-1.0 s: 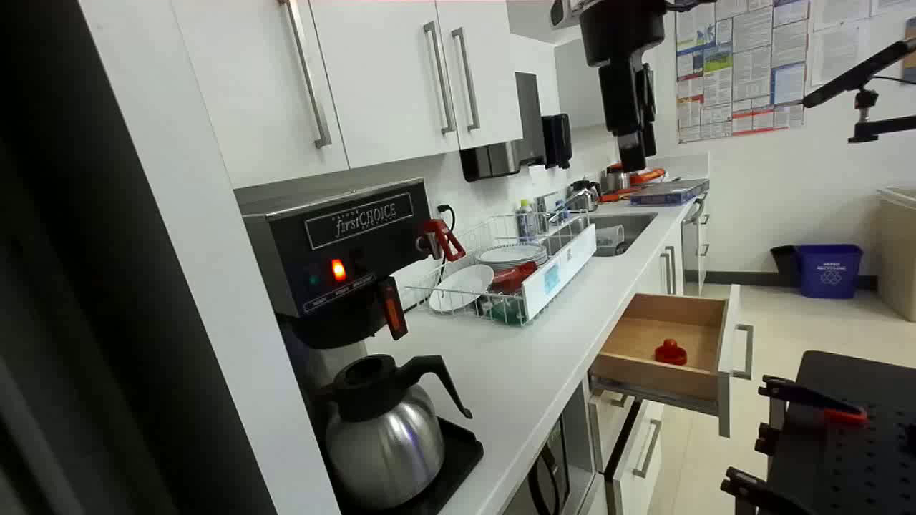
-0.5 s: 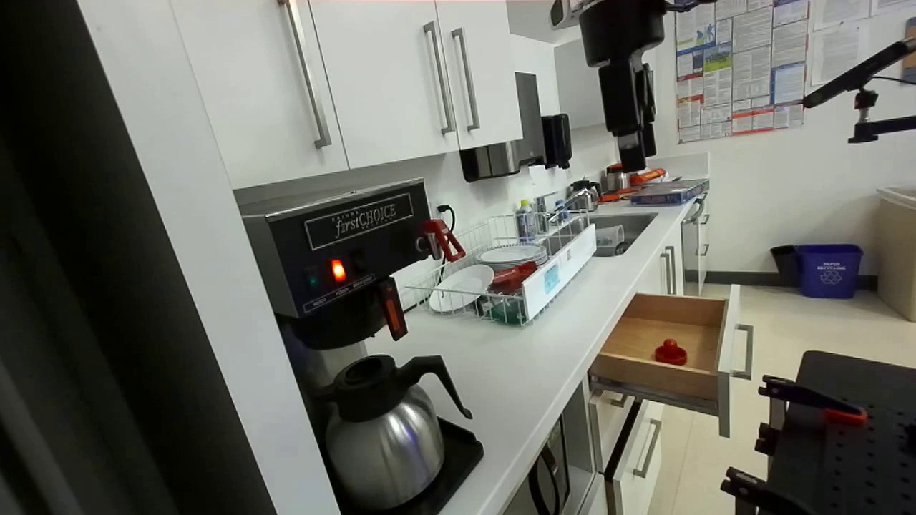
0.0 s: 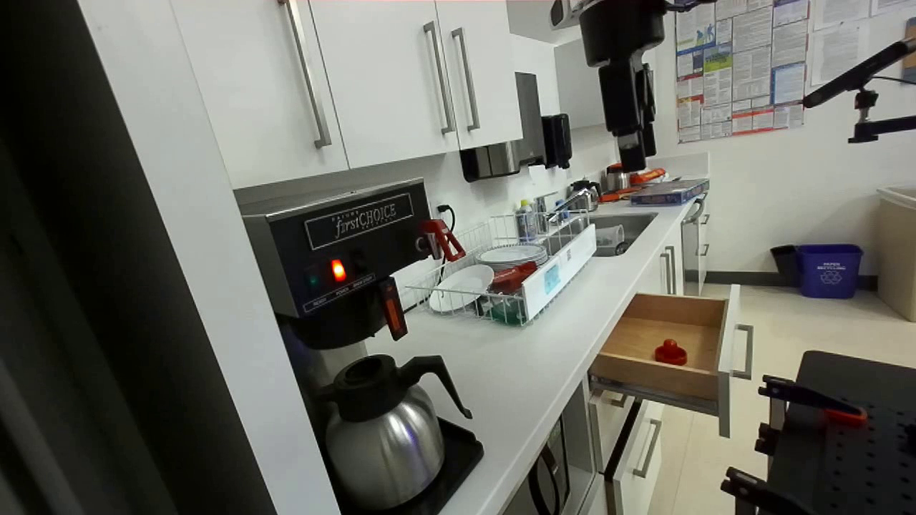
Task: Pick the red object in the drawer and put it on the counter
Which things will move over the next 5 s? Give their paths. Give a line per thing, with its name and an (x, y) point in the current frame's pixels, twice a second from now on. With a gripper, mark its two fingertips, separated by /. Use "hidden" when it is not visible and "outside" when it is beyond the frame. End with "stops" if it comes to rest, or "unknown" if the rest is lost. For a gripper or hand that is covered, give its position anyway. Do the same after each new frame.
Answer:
gripper: (643, 158)/(634, 170) (643, 158)/(634, 170) (643, 158)/(634, 170) (665, 148)/(652, 164) (734, 162)/(715, 177) (733, 167)/(715, 182) (714, 185)/(700, 200) (709, 227)/(699, 238) (701, 242)/(692, 254) (688, 269)/(676, 282) (687, 304)/(672, 320)

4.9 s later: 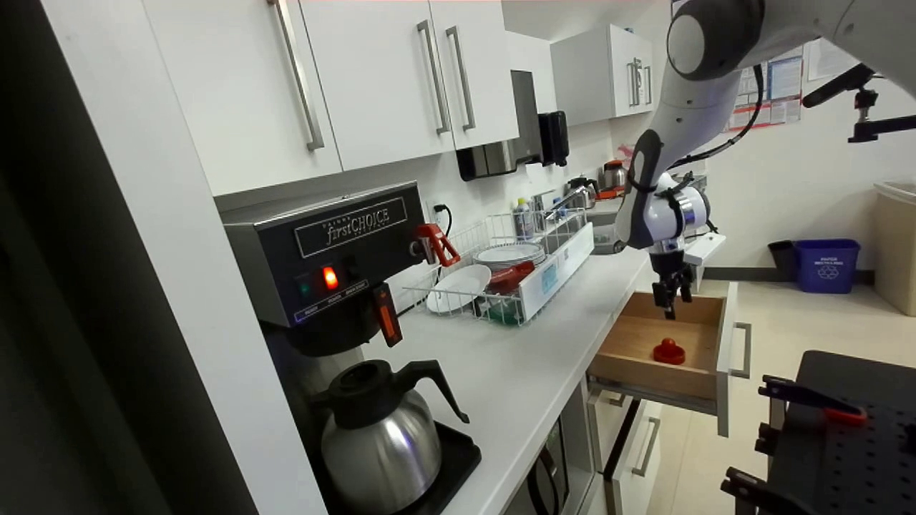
red round object with knob: (670, 353) (670, 353) (670, 353) (670, 353) (670, 353) (668, 352) (658, 340) (646, 307) (639, 300) (616, 303) (587, 320)
gripper: (686, 301)/(672, 317) (685, 316)/(668, 330) (675, 327)/(657, 339) (670, 333)/(653, 346) (672, 335)/(656, 349) (672, 344)/(664, 351) (659, 332)/(653, 337) (648, 297)/(642, 303) (639, 292)/(634, 298) (625, 296)/(620, 302) (565, 299)/(563, 302)

